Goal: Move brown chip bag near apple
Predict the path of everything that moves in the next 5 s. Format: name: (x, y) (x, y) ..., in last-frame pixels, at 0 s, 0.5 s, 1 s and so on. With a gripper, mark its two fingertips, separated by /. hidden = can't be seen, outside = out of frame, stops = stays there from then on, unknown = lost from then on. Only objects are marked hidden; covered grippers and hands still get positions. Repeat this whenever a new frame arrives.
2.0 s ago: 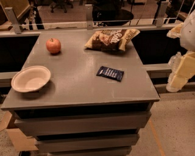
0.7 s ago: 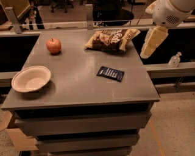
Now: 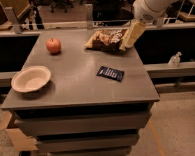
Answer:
robot gripper: (128, 46)/(134, 5) (125, 45)/(130, 6) (118, 44)/(122, 7) (111, 44)/(115, 9) (106, 44)/(111, 11) (100, 46)/(106, 16) (96, 48)/(102, 19) (95, 49)/(102, 23) (97, 50)/(103, 25) (98, 50)/(103, 29) (100, 46)/(103, 32)

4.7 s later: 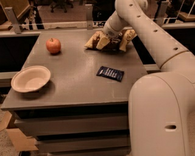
brown chip bag: (111, 41) (112, 40) (112, 38) (110, 36) (105, 35) (100, 34) (94, 33) (90, 35) (86, 38) (85, 39) (84, 39)
robot gripper: (99, 49)/(103, 31) (100, 44)/(103, 33) (100, 41)/(102, 31) (98, 38)/(101, 28) (95, 38)/(97, 27) (90, 38)/(91, 27) (85, 39)/(85, 27) (82, 41)/(82, 29) (78, 43)/(78, 32) (78, 44)/(78, 32) (77, 44)/(77, 33)

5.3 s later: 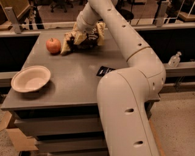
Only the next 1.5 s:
robot gripper: (76, 44)/(76, 33) (77, 49)/(73, 28) (79, 52)/(72, 23) (80, 53)/(72, 21)

